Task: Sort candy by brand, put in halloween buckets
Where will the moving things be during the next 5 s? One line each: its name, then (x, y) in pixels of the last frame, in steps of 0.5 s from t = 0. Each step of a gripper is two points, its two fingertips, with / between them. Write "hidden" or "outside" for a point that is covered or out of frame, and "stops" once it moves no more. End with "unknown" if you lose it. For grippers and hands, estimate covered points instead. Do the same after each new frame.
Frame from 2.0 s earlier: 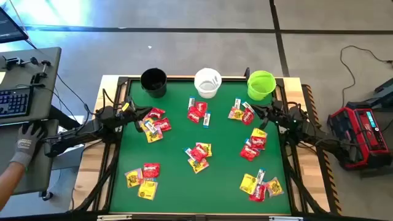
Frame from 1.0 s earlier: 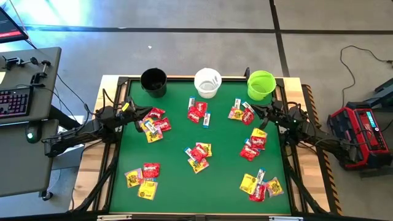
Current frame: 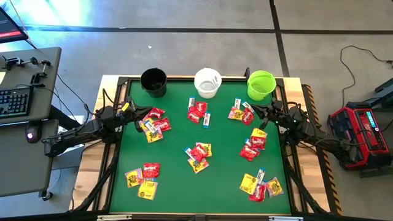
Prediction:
robot's right gripper: (251, 105)/(251, 105) (251, 105)/(251, 105) (251, 105)/(251, 105) (251, 105)/(251, 105) (254, 100)/(254, 100) (253, 102)/(253, 102) (254, 101)/(255, 100) (250, 99)/(250, 99) (240, 100)/(240, 100) (236, 105)/(236, 105) (234, 108)/(238, 106)

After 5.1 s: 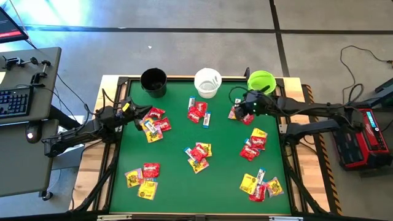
yellow and pink candy packet: (236, 114) (236, 114) (236, 114) (236, 114) (236, 114) (236, 114) (236, 114) (234, 115) (230, 118) stops
robot's right gripper: (235, 107)/(239, 105) (236, 106)/(241, 104) (238, 109)/(243, 106) (239, 112)/(242, 108) (237, 115)/(242, 109) (239, 115)/(243, 108) (242, 117)/(245, 110) (240, 114)/(241, 112) (237, 117)/(237, 117) (233, 118)/(236, 113) (233, 117)/(236, 112)

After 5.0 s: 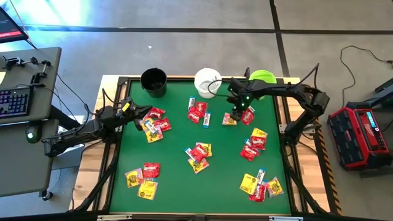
yellow and pink candy packet: (230, 120) (230, 120) (231, 120) (226, 119) (211, 109) (202, 98) (201, 90) (200, 83) stops
robot's right gripper: (233, 117)/(236, 112) (234, 116)/(237, 111) (235, 123)/(237, 119) (233, 120)/(233, 120) (213, 111)/(213, 111) (209, 99)/(209, 99) (209, 90)/(209, 90) (208, 86)/(208, 86) (206, 83)/(206, 83) stops

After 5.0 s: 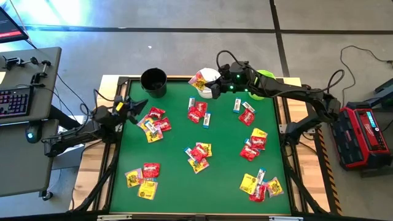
yellow and pink candy packet: (198, 81) (198, 83) (206, 81) (209, 77) (205, 79) hidden hidden hidden hidden hidden hidden
robot's left gripper: (148, 100)/(148, 100) (149, 99)/(149, 99) (149, 99)/(149, 99) (149, 98)/(149, 98) (149, 98)/(149, 98) (149, 98)/(149, 98) (150, 100)/(150, 100) (154, 104)/(154, 104) (158, 106)/(158, 106) (160, 112)/(161, 113) (153, 112)/(155, 117)
robot's right gripper: (205, 85)/(205, 85) (205, 86)/(205, 86) (214, 83)/(214, 83) (215, 79)/(215, 79) (211, 81)/(211, 81) (211, 86)/(212, 84) (205, 76)/(208, 72) (197, 76)/(197, 76) (186, 87)/(186, 87) (207, 97)/(207, 97) (214, 101)/(214, 101)

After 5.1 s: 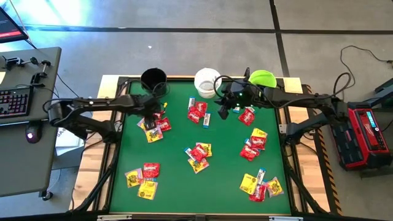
red Skittles packet: (156, 114) (162, 113) (168, 112) (176, 112) (185, 113) (190, 114) (193, 114) (193, 113) (196, 104) (230, 86) (261, 79)
robot's left gripper: (152, 111)/(154, 116) (149, 113)/(151, 117) (157, 112)/(157, 112) (180, 111)/(180, 111) (185, 119)/(185, 119) (186, 123)/(186, 123) (191, 123)/(191, 123) (192, 121)/(192, 121) (195, 114)/(194, 117) (195, 105)/(195, 109) (196, 106)/(196, 110)
robot's right gripper: (214, 101)/(214, 101) (214, 101)/(214, 101) (212, 102)/(212, 102) (207, 109)/(208, 104) (198, 110)/(199, 104) (198, 116)/(197, 111) (197, 117)/(196, 111) (197, 114)/(196, 113) (198, 102)/(198, 102) (240, 80)/(240, 80) (261, 74)/(261, 74)

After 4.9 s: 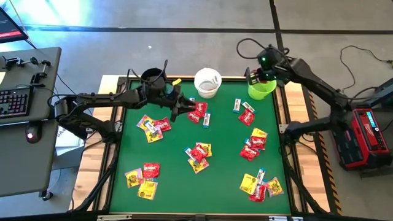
red Skittles packet: (260, 79) (263, 80) (262, 82) (261, 84) hidden hidden (255, 86) stops
robot's left gripper: (196, 105)/(196, 109) (195, 106)/(195, 111) (194, 107)/(194, 111) (193, 107)/(193, 111) (187, 109)/(188, 113) (187, 112)/(188, 115) (187, 114)/(188, 115) stops
robot's right gripper: (260, 73)/(260, 73) (261, 76)/(261, 76) (259, 77)/(259, 77) (260, 82)/(261, 81) (260, 77)/(267, 75) (245, 89)/(251, 88) (236, 105)/(243, 106) (232, 107)/(241, 108) (234, 109)/(240, 109) (235, 111)/(237, 110) (232, 109)/(232, 109)

